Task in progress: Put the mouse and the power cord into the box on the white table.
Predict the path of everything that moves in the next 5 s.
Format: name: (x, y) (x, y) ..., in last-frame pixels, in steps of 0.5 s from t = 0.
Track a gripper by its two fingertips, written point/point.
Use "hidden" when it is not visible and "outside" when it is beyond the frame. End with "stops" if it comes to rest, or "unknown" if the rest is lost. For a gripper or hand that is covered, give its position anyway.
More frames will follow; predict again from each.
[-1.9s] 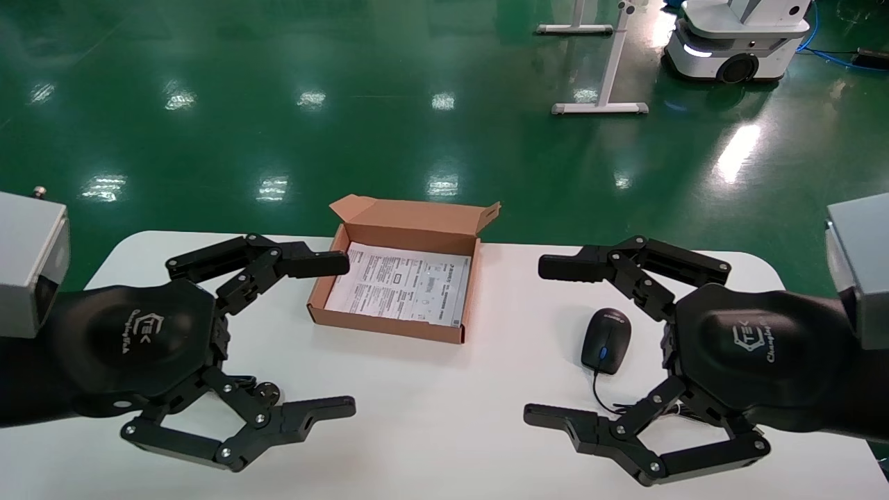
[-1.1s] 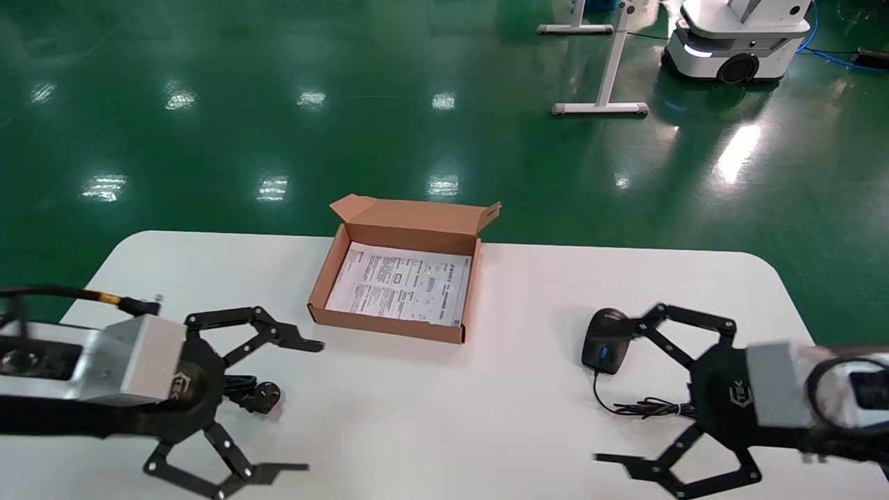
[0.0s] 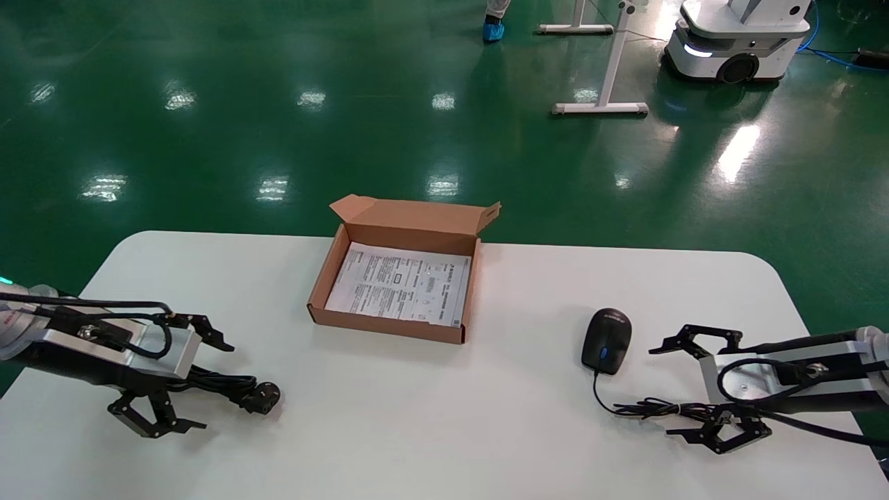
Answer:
black wired mouse: (606, 342) (606, 342) (606, 342) (597, 322) (589, 303) (480, 291) (376, 286) (393, 284) (394, 248) (372, 282) (367, 293)
black power cord: (215, 386) (215, 386) (215, 386) (226, 264) (237, 141) (262, 78) (281, 46) (268, 78) (265, 86) (256, 97) (252, 162)
robot's left gripper: (195, 418)/(223, 357) (191, 420)/(217, 362) (200, 413)/(220, 370) (215, 395)/(222, 376) (251, 216)/(251, 209) (270, 29)/(268, 20) (273, 51)/(270, 43) (262, 72)/(260, 65) (254, 79)/(252, 72) (241, 89)/(239, 82) (248, 176)/(248, 170)
robot's right gripper: (681, 424)/(666, 360) (676, 420)/(662, 361) (669, 412)/(659, 368) (661, 396)/(657, 378) (640, 270)/(639, 265) (527, 154)/(527, 149) (437, 202)/(437, 198) (429, 189)/(429, 185) (412, 212)/(412, 208) (403, 242)/(403, 239) (404, 248)/(404, 239)

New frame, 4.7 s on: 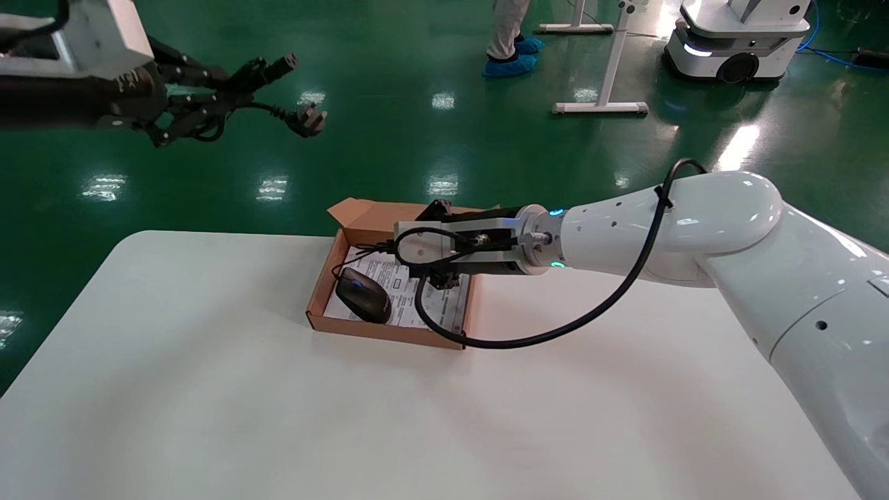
black power cord: (253, 101) (251, 203) (361, 242) (403, 269) stops
robot's left gripper: (245, 119)/(243, 112) (256, 198)/(256, 192) (353, 239)/(354, 234) (398, 262)/(399, 257) (397, 256)/(399, 249) (419, 266)/(420, 244) (420, 276)/(412, 225) (393, 295)/(379, 222) (347, 362)/(341, 260) (326, 407)/(328, 287) (331, 395)/(331, 280)
robot's right gripper: (404, 246)/(404, 241) (411, 239)/(411, 225) (505, 197)/(510, 158) (573, 222)/(579, 165) (577, 227)/(587, 168) (542, 241)/(558, 180) (525, 255)/(546, 190) (531, 287)/(550, 210) (549, 371)/(558, 265) (554, 410)/(559, 291) (555, 400)/(560, 285)

